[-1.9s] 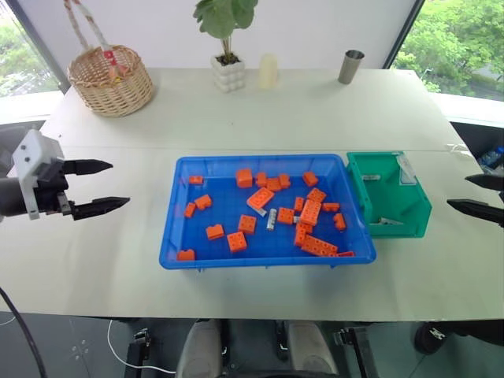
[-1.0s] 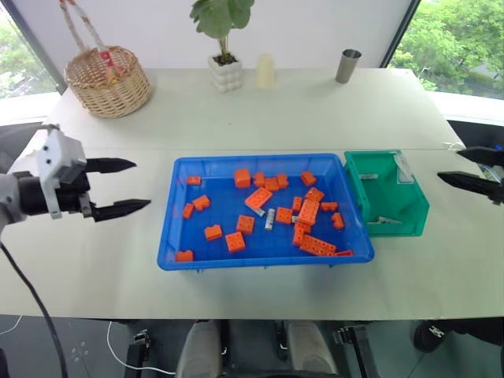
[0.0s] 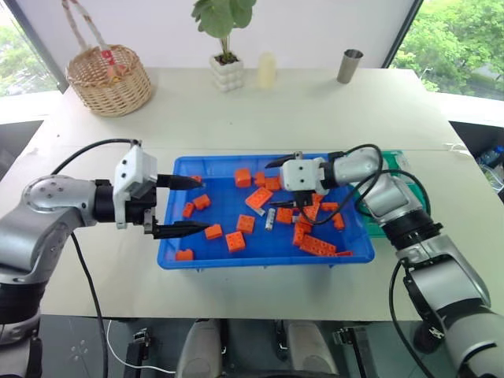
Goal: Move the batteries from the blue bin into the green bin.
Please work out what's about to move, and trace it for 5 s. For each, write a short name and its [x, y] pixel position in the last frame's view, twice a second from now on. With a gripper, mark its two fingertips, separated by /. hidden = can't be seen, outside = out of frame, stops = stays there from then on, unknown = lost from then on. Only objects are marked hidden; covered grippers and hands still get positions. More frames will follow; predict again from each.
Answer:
grey battery: [257, 209] [257, 209] [257, 209] [257, 209] [256, 208] [254, 206] [269, 161] [374, 175] [388, 193] hidden hidden
grey battery: [271, 220] [271, 220] [271, 220] [271, 220] [271, 220] [269, 221] [271, 220] [271, 220] [271, 220] [271, 220] [277, 203]
long orange brick: [260, 198] [260, 198] [242, 203] [219, 216] [201, 227] stops
left gripper: [202, 184]/[210, 225] [204, 182]/[210, 223] [206, 181]/[212, 222] [209, 180]/[215, 222] [212, 180]/[218, 222] [217, 180]/[221, 223] [218, 179]/[224, 220] [225, 175]/[230, 217] [227, 174]/[231, 214] stops
right gripper: [265, 166]/[268, 204] [257, 172]/[262, 205] [254, 179]/[256, 201] [253, 180]/[248, 202] [254, 184]/[245, 205] [259, 198]/[252, 213] [269, 158]/[265, 165] [375, 173]/[369, 178] [321, 167]/[317, 188] [280, 193]/[274, 223] [280, 189]/[273, 214]

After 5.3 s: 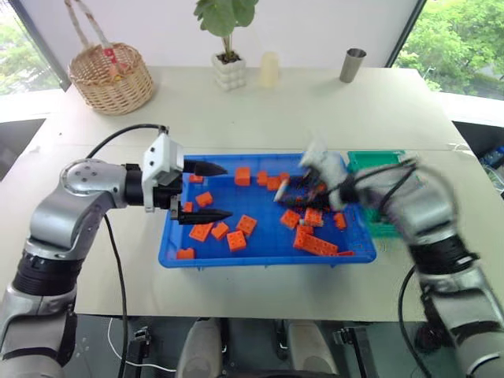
grey battery: [281, 190] [369, 167] [370, 188] hidden hidden hidden hidden hidden hidden hidden hidden
grey battery: [311, 223] [311, 223] [311, 223] [310, 222] [309, 218] [309, 214] stops
long orange brick: [313, 213] [313, 213] [313, 213] [310, 210] [306, 206] [304, 205] [295, 191] [246, 197] [226, 207] stops
right gripper: [284, 180]/[276, 201] [371, 154]/[354, 173] [365, 154]/[347, 191] [327, 175]/[319, 214] [306, 187]/[302, 225] [302, 191]/[301, 224] [295, 185]/[292, 203] [249, 177]/[246, 202] [292, 183]/[292, 215] [304, 199]/[305, 219] [302, 196]/[302, 213]

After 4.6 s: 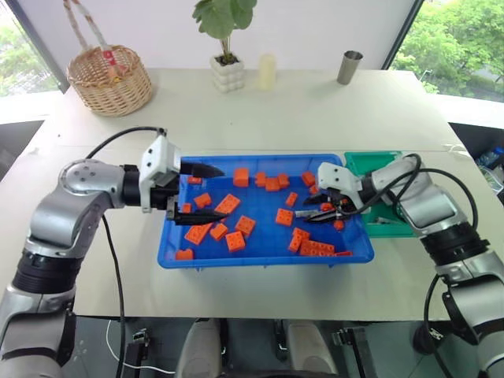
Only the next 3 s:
grey battery: [306, 213] [306, 213] [306, 214] [301, 209] [317, 184] [360, 201] [377, 208]
left gripper: [224, 174]/[229, 215] [221, 176]/[226, 217] [219, 177]/[225, 217] [218, 175]/[224, 215] [204, 176]/[213, 213] [187, 171]/[198, 205] [177, 169]/[189, 202]
right gripper: [303, 202]/[304, 220] [301, 195]/[302, 211] [301, 195]/[301, 211] [298, 201]/[298, 213] [322, 177]/[317, 187] [391, 174]/[376, 195] [436, 172]/[419, 199]

